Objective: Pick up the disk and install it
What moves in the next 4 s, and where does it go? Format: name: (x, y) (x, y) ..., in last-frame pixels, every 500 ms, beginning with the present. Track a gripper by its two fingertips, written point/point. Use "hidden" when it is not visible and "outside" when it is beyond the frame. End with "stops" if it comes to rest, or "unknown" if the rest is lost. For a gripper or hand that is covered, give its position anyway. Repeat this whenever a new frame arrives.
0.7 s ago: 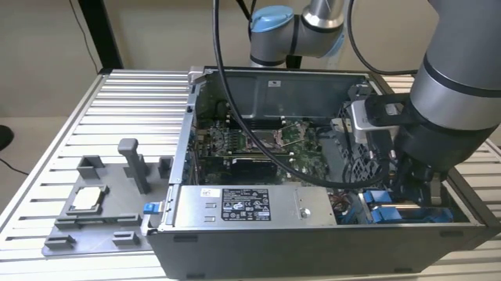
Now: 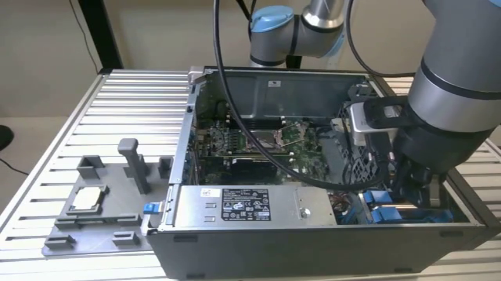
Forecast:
gripper: (400, 190)/(400, 190) (400, 194)/(400, 194) (400, 197)/(400, 197) (399, 196)/(399, 196) (397, 194)/(397, 194) (397, 195)/(397, 195) (391, 166)/(409, 215) (398, 156)/(418, 206) (405, 146)/(427, 196)

